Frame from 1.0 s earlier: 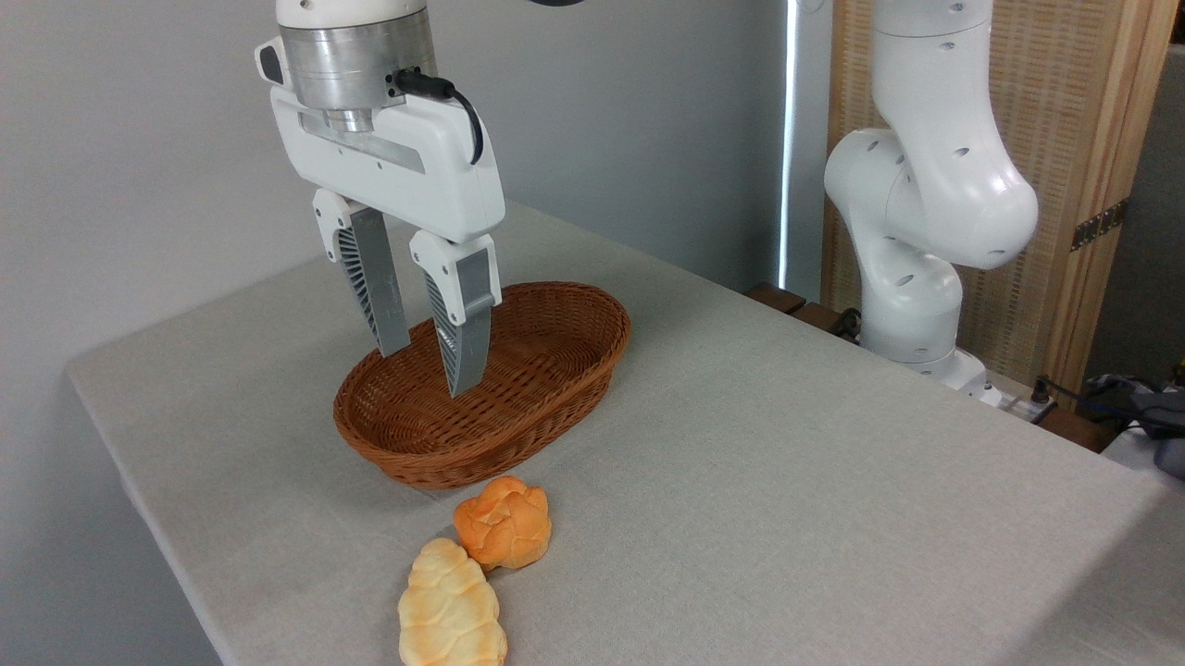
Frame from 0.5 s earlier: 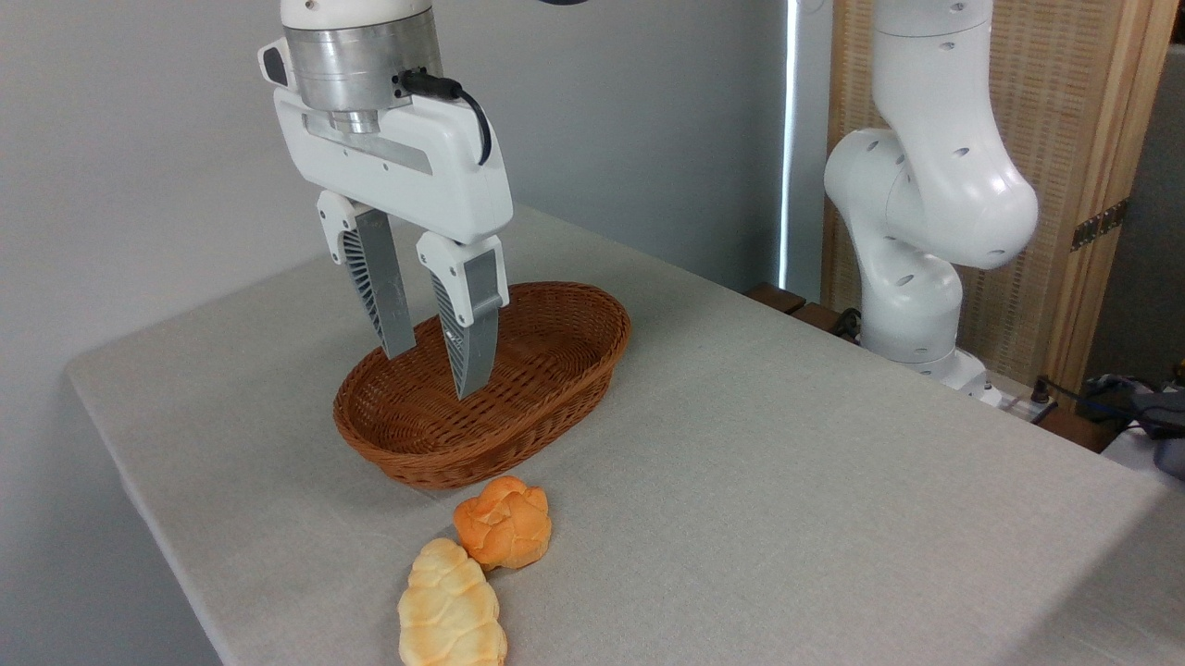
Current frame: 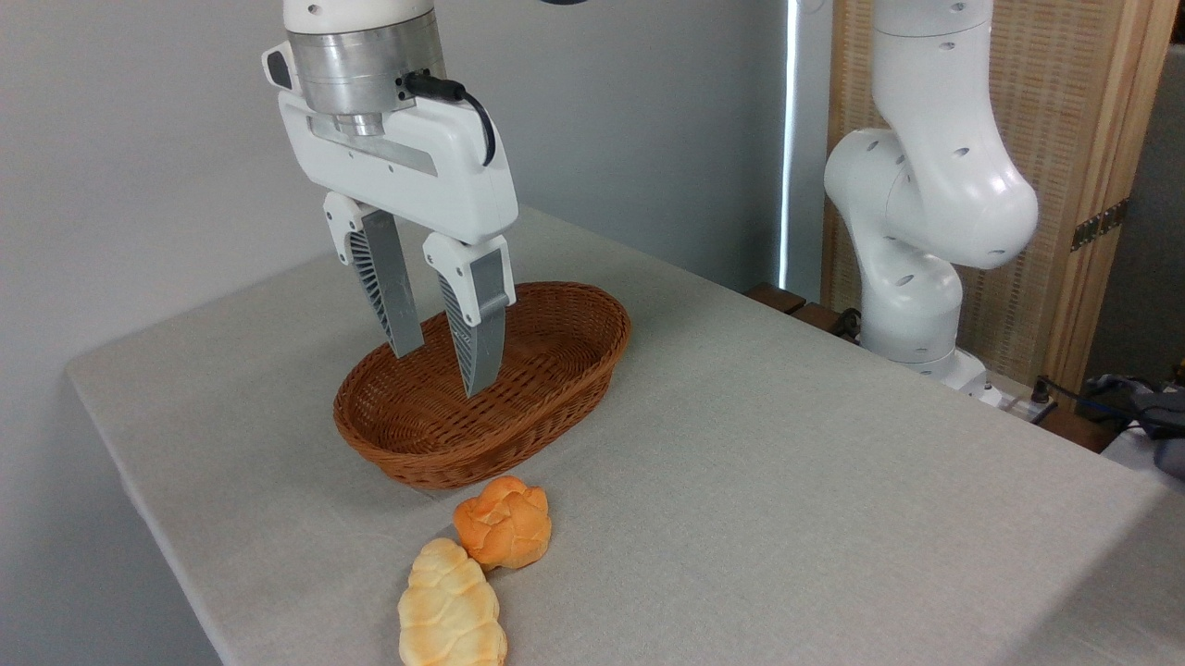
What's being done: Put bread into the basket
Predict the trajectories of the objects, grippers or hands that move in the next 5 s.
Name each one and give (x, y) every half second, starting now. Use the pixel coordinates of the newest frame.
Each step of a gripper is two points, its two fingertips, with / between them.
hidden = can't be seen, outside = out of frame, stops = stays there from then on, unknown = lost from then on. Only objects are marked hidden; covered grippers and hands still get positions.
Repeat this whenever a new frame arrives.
pale braided bread loaf: (452, 614) (452, 614) (452, 614) (452, 614) (452, 614) (452, 614) (451, 615) (446, 617) (439, 617) (438, 619) (415, 612)
white gripper with grey fingers: (406, 353)/(474, 396) (411, 358)/(484, 399) (424, 389)/(516, 423) (416, 457)/(523, 481) (410, 516)/(522, 535) (406, 567)/(516, 585) (401, 609)/(510, 626) (398, 613)/(505, 627) (391, 607)/(497, 622) (408, 603)/(480, 614) (392, 584)/(452, 595)

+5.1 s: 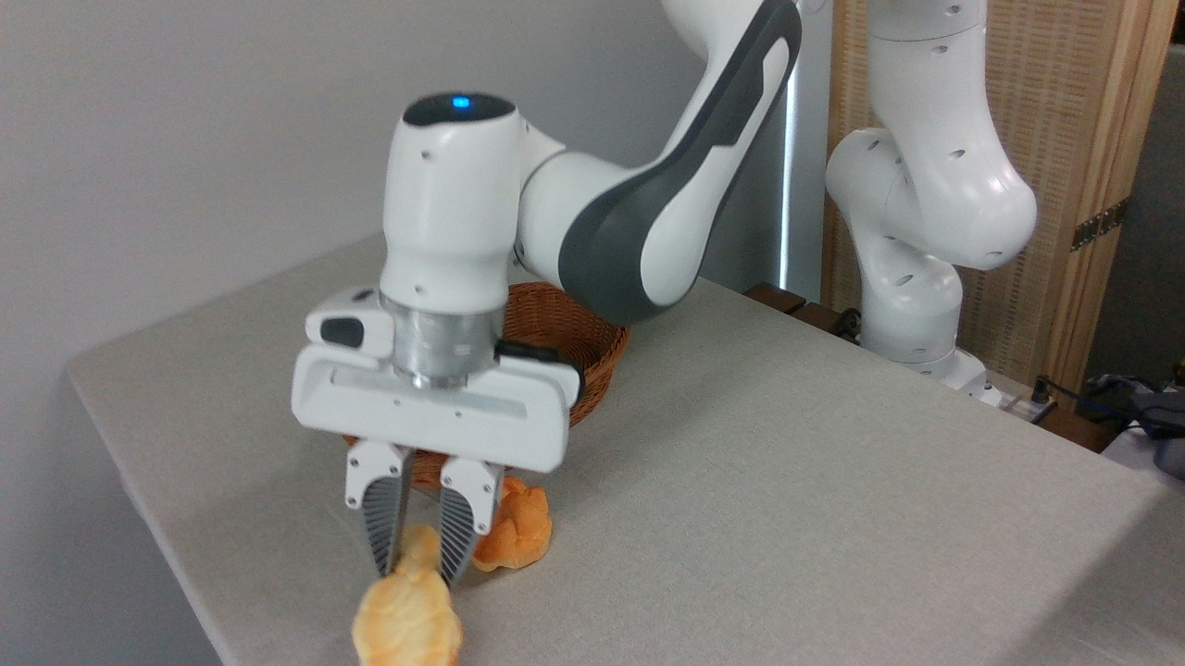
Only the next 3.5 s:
pale braided bread loaf: (409, 611) (386, 494) (395, 377) (437, 343) (441, 359) (451, 387) stops
white gripper with grey fingers: (387, 579)/(446, 590) (378, 449)/(428, 464) (399, 340)/(435, 355) (441, 307)/(471, 323) (442, 318)/(477, 334) (433, 329)/(483, 346) (443, 347)/(502, 376) (452, 365)/(520, 407)

